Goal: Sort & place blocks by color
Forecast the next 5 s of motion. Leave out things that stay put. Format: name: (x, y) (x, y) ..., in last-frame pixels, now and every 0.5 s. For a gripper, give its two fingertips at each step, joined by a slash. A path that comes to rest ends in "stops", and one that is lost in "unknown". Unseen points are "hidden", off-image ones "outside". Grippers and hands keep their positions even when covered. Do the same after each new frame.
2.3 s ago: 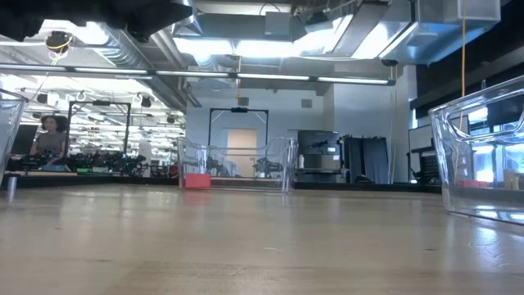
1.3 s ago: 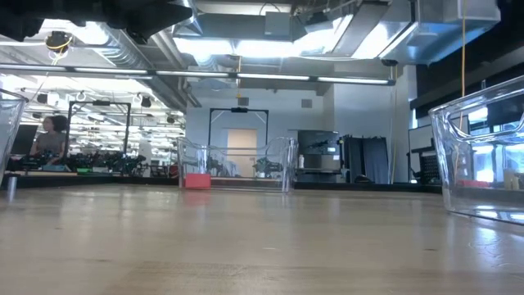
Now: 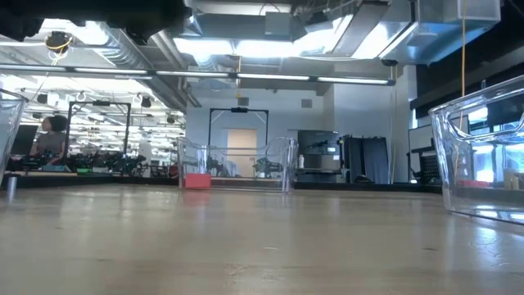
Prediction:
teal block: hidden hidden (31, 199) (110, 198) (242, 195) (304, 194) (304, 194) (311, 182) (329, 150) (340, 115) (326, 64)
robot's right gripper: outside/(28, 1) outside outside (166, 182)/(167, 182) (287, 161)/(287, 160) (311, 122)/(303, 124) (326, 203)/(295, 186) (327, 218)/(303, 205) (354, 196)/(343, 190) (329, 116)/(329, 117) (310, 51)/(311, 57)

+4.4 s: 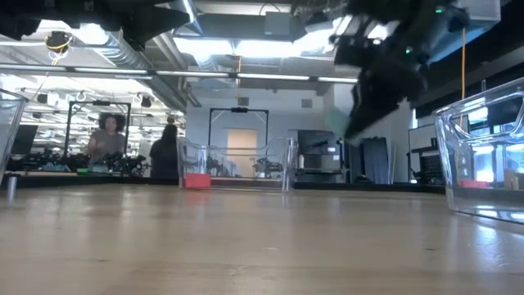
teal block: (343, 125) (329, 74) (320, 43) (331, 41) (437, 42) hidden hidden hidden hidden hidden hidden
robot's left gripper: (190, 14)/outside (190, 18)/outside (190, 18)/(185, 0) (190, 18)/(185, 0) (190, 18)/outside (190, 17)/outside (190, 17)/outside (190, 17)/outside (189, 15)/outside (185, 19)/outside (162, 12)/(162, 10)
robot's right gripper: (345, 139)/(343, 138) (309, 50)/(310, 57) (310, 50)/(310, 57) (311, 50)/(311, 56) (441, 32)/(429, 44) outside outside outside/(518, 58) (408, 38)/(406, 40) (383, 26)/(383, 26) (392, 27)/(392, 27)

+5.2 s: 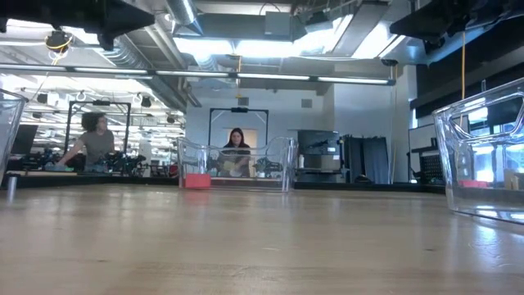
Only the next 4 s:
robot's left gripper: (155, 19)/(155, 19) (154, 71)/(154, 71) (153, 77)/(153, 77) stops
robot's right gripper: (391, 28)/(391, 28) (392, 29)/(392, 29) (409, 41)/(409, 41) (412, 64)/(412, 64) (412, 73)/(411, 73) stops

